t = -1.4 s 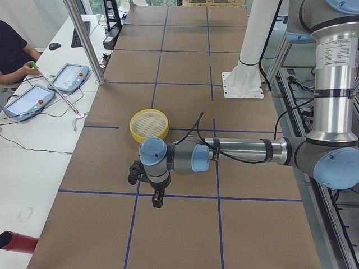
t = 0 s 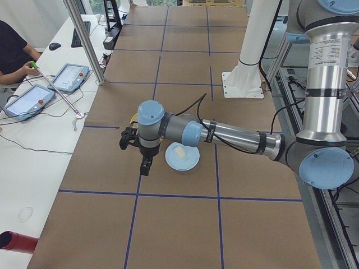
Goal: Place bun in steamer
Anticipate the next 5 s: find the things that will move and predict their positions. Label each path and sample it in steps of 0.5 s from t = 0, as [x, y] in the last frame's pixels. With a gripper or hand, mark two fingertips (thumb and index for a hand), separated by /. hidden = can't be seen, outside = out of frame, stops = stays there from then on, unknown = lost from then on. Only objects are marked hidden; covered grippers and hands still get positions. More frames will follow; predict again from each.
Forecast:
small white bun: [179, 152] [179, 152] [179, 152] [179, 152] [179, 152] [179, 152] [177, 148] [175, 144] [171, 138] [154, 120] [146, 114]
black robot gripper: [144, 175]/[147, 171] [162, 160]/[164, 155] [181, 156]/[182, 151] [181, 157]/[182, 151] [181, 159]/[182, 152] [180, 159]/[182, 153] [179, 154]/[180, 149] [177, 149]/[179, 145] [173, 142]/[174, 138] [155, 123]/[156, 119] [147, 116]/[148, 112]

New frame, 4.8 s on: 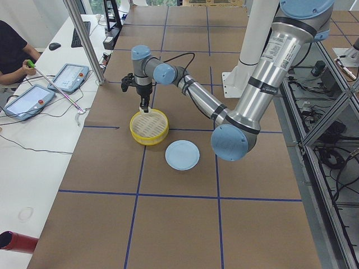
small white bun: [144, 110] [148, 118] [151, 123] [151, 123] hidden hidden hidden hidden [151, 123] stops
reacher stick with green handle: [57, 88] [57, 87] [56, 85] [56, 84] [55, 81] [55, 79] stops
black robot gripper: [145, 112]/[146, 108] [148, 120]/[150, 116] [149, 124]/[150, 120] [148, 124]/[149, 119] [140, 138]/[142, 133] [132, 155]/[135, 151] [132, 174]/[135, 170] [143, 194]/[145, 190] [151, 210]/[153, 206] [151, 208]/[153, 204] [151, 206]/[154, 201]
human hand: [29, 63]/[34, 69] [28, 62]/[33, 69] [26, 61]/[31, 68] [24, 60]/[30, 67] [22, 58]/[26, 65] [18, 56]/[23, 63] [17, 54]/[21, 61] [16, 53]/[21, 60] [16, 53]/[22, 59] [17, 54]/[22, 60] [18, 55]/[23, 61]

